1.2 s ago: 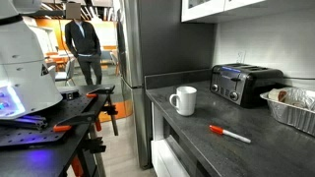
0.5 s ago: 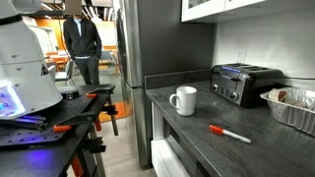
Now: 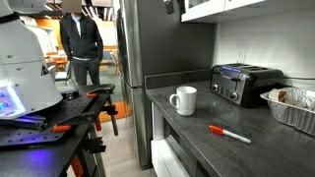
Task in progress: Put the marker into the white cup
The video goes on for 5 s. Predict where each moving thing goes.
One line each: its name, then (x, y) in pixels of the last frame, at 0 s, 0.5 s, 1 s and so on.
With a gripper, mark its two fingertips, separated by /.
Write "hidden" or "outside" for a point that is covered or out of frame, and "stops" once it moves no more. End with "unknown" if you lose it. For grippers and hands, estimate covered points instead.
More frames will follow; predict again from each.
gripper: (173, 14)/(184, 14) (197, 60)/(211, 55) (211, 93)/(222, 86) (217, 112)/(226, 102) (218, 128)/(225, 117) (228, 131)/(234, 119) (228, 133)/(234, 121) (227, 134)/(233, 122) (234, 138)/(239, 126) (241, 146)/(245, 134) (243, 143)/(245, 139)

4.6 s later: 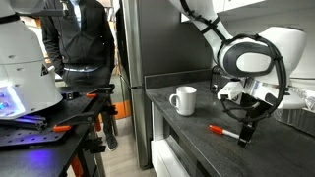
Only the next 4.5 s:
marker with red cap: (230, 134) (234, 131) (240, 127) (244, 117) (236, 106) (227, 95) (218, 87) (212, 84) hidden hidden
gripper: (242, 146)/(245, 135) (244, 142)/(245, 139) (258, 134)/(259, 132) (262, 123)/(263, 121) (253, 107)/(254, 105) (243, 95)/(243, 94) (232, 85)/(233, 84) (221, 80)/(221, 79) (210, 82)/(211, 81) (204, 86)/(204, 84)

